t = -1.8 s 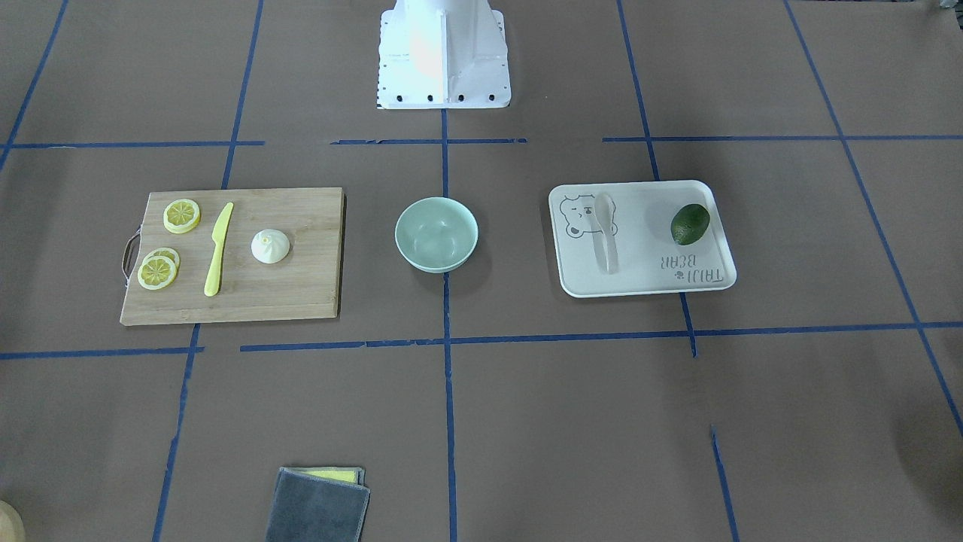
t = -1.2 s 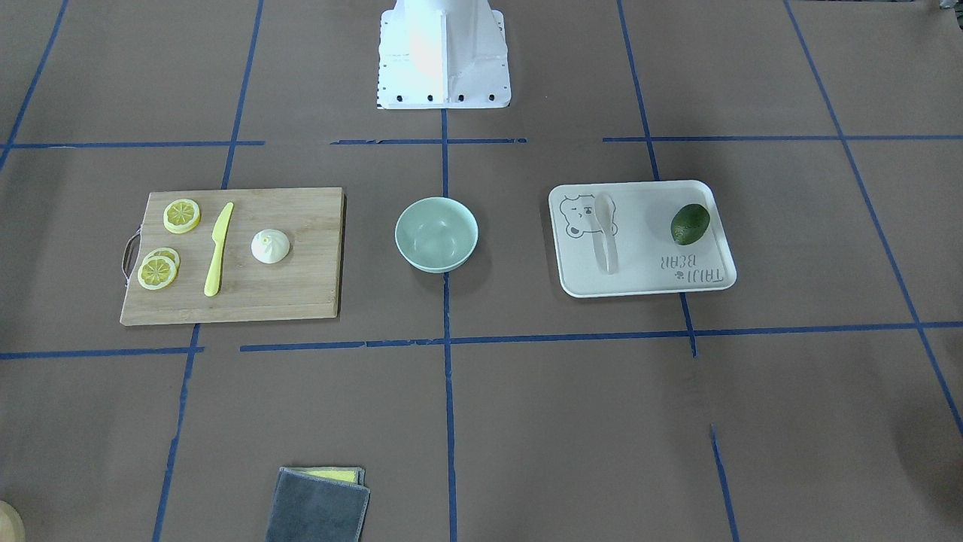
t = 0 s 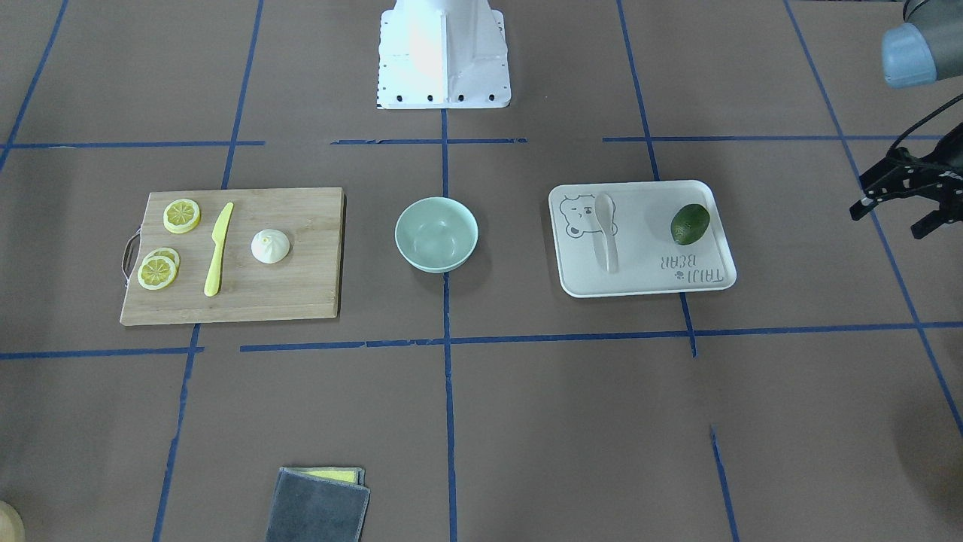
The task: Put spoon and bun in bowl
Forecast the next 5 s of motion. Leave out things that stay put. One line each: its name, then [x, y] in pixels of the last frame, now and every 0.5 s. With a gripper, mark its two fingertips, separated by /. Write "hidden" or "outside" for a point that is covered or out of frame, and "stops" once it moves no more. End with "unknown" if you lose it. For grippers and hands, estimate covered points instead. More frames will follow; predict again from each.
white spoon: [605, 230] [605, 230] [605, 230] [605, 230] [605, 230] [605, 230] [605, 230] [601, 229] [589, 232] [577, 235] [574, 235]
robot's left gripper: [870, 235]/[814, 218] [765, 244]/[711, 235] [668, 242]/[620, 240] [627, 245]/[586, 246] [621, 249]/[590, 250] [618, 250]/[595, 250] [610, 250]/[602, 250] [617, 247]/[608, 248] [604, 254]/[596, 255] [580, 254]/[572, 255] [584, 259]/[575, 260]
robot's right gripper: outside outside outside outside outside outside outside [8, 218]/outside [134, 234]/[75, 237] [240, 244]/[183, 246] [282, 245]/[229, 245]

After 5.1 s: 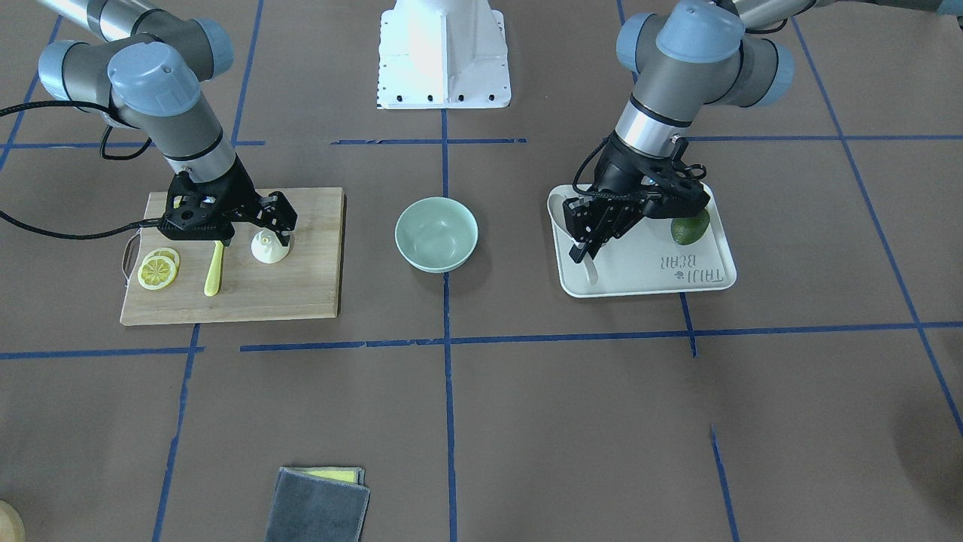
white spoon: [573, 235] [564, 236] [536, 246] [506, 256] [482, 250] [458, 243] [439, 239] [439, 246] [438, 253] stops
white bun: [269, 245] [269, 245] [270, 246] [271, 247] [271, 247] [272, 248] [281, 247] [317, 239] [354, 232] [408, 223] [431, 223]
robot's left gripper: [585, 260]/[576, 261] [579, 262]/[570, 263] [551, 276]/[542, 277] [510, 284]/[502, 286] [476, 275]/[468, 277] [455, 257]/[447, 258] [471, 255]/[440, 260] [543, 256]/[490, 261] [649, 262]/[589, 262] [740, 269]/[671, 269] [809, 269]/[736, 267]
robot's right gripper: [284, 245]/[231, 245] [290, 250]/[239, 249] [290, 251]/[248, 251] [277, 252]/[267, 252] [278, 249]/[268, 249] [273, 252]/[267, 252] [280, 252]/[274, 252] [324, 245]/[317, 246] [377, 227]/[370, 229] [420, 217]/[414, 219] [442, 224]/[436, 226]

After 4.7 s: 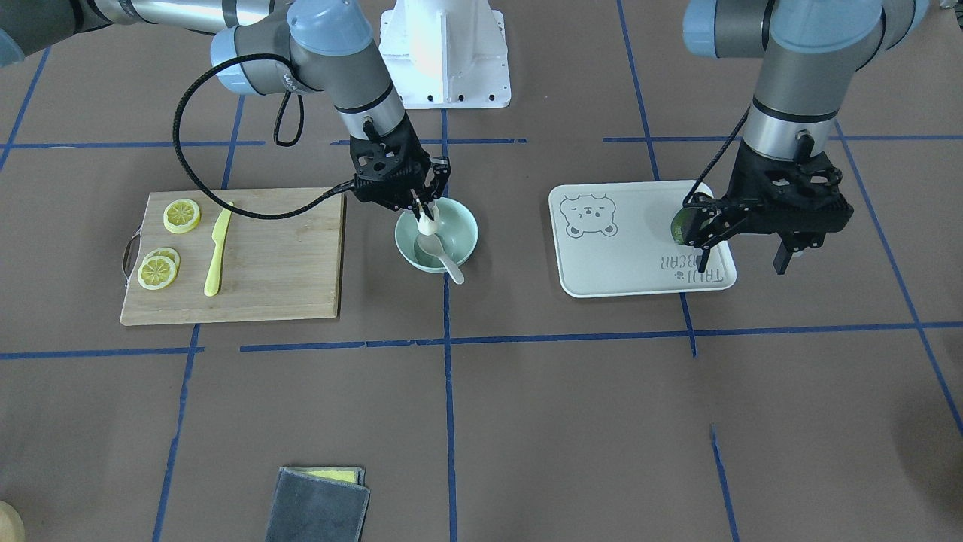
white bun: [429, 220] [432, 225] [436, 231] [439, 236] [443, 238] stops
robot's left gripper: [769, 270]/[699, 269] [835, 270]/[759, 267] [916, 265]/[834, 258] outside/[879, 253] outside outside outside outside stops
robot's right gripper: [430, 220]/[424, 222] [450, 222]/[435, 226] [471, 206]/[417, 222] [470, 205]/[415, 222] [465, 208]/[410, 224] [384, 215]/[324, 227] [264, 220]/[193, 232] [116, 230]/[36, 246] outside outside outside

